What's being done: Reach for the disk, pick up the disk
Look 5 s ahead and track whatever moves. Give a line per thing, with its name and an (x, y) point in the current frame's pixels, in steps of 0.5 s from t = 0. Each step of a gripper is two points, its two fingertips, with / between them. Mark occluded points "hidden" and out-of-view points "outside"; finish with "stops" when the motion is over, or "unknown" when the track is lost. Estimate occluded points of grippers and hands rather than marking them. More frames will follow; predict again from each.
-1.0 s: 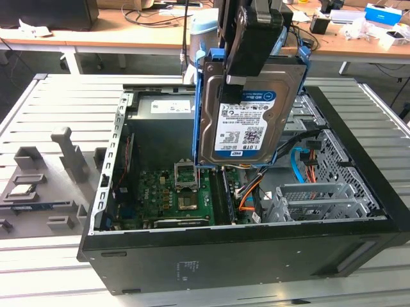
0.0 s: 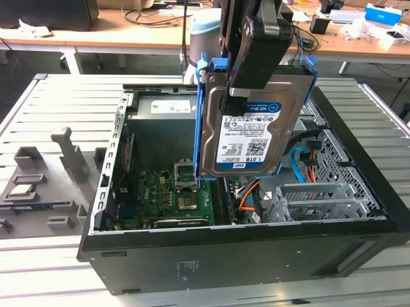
hard disk in blue caddy: (250, 121) (253, 128) (256, 135) (258, 140) (260, 145) (267, 148) (278, 148) (288, 149) (298, 150) (306, 150) (314, 149)
black two-finger Robotiq gripper: (234, 114)/(233, 104) (236, 121)/(235, 111) (238, 128)/(236, 117) (239, 134)/(238, 122) (240, 139)/(239, 128) (248, 142)/(246, 131) (259, 144)/(257, 132) (270, 145)/(267, 133) (282, 147)/(278, 135) (291, 147)/(287, 135) (301, 146)/(296, 134)

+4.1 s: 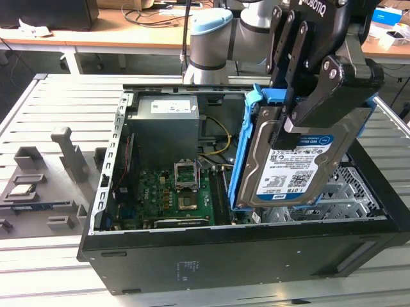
hard disk in blue caddy: (300, 150) (308, 149) (316, 148) (324, 148) (332, 147) (336, 142) (343, 139) (352, 138) (359, 137) (364, 137) (366, 138)
black two-finger Robotiq gripper: (284, 147)/(280, 135) (293, 147)/(289, 134) (302, 146)/(298, 134) (312, 146)/(306, 134) (321, 145)/(315, 133) (326, 142)/(320, 130) (333, 140)/(327, 128) (343, 138)/(336, 127) (351, 138)/(344, 126) (356, 138)/(349, 127) (358, 139)/(351, 128)

